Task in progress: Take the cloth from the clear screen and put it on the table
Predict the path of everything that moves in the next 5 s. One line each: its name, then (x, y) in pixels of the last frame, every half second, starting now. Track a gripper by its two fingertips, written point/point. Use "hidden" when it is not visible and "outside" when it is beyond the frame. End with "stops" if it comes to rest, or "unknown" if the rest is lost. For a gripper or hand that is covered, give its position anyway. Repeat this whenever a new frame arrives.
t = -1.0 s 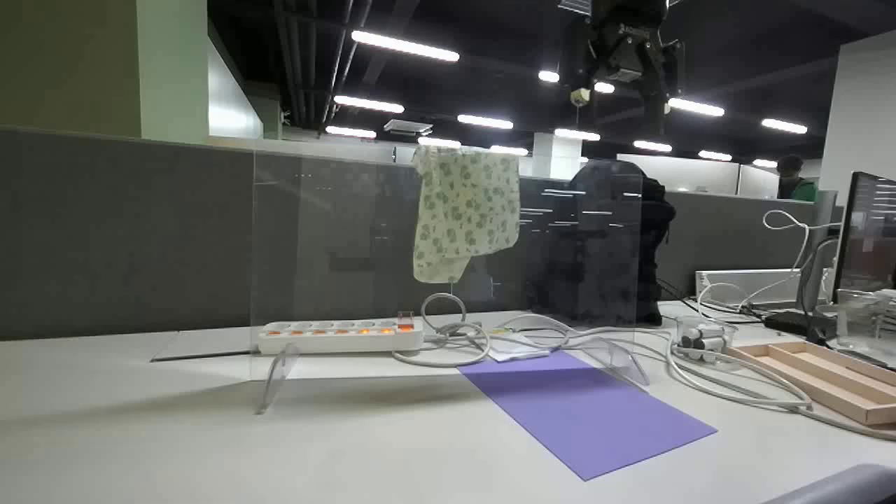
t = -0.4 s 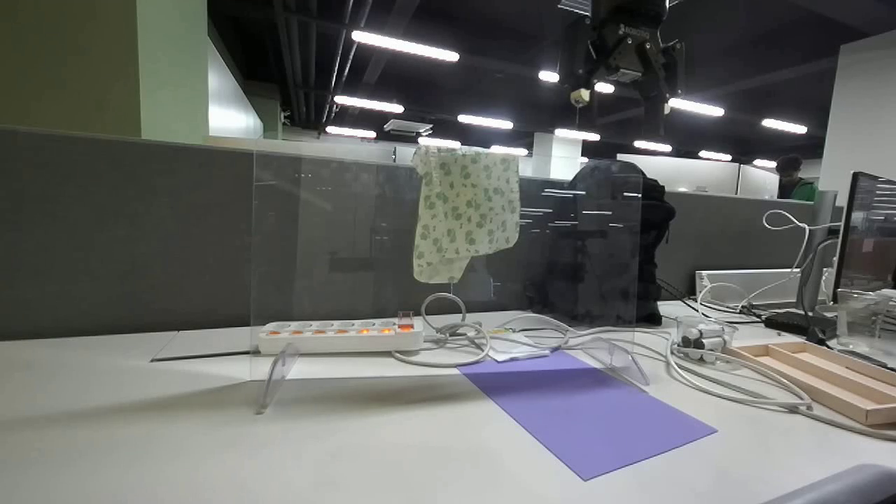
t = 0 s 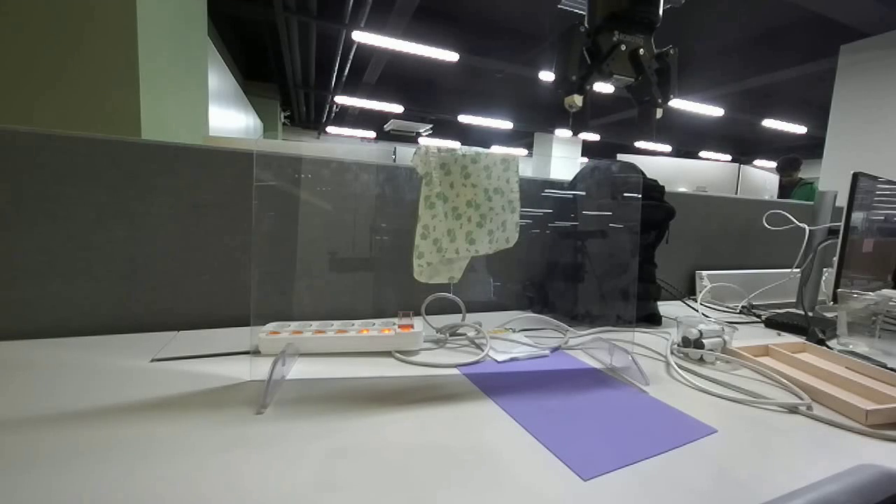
green patterned cloth: (466, 210) (466, 210) (466, 210) (466, 210) (466, 210) (465, 212) (461, 222) (457, 232) (493, 260) (533, 316) (538, 386)
black two-finger gripper: (570, 129)/(645, 137) (549, 143)/(607, 148) (531, 148)/(581, 148) (519, 155)/(569, 156) (494, 168)/(543, 170) (468, 180)/(511, 183) (470, 192)/(499, 193) (472, 203)/(486, 204) (499, 217)/(506, 217) (520, 228)/(539, 227) (510, 234)/(554, 232)

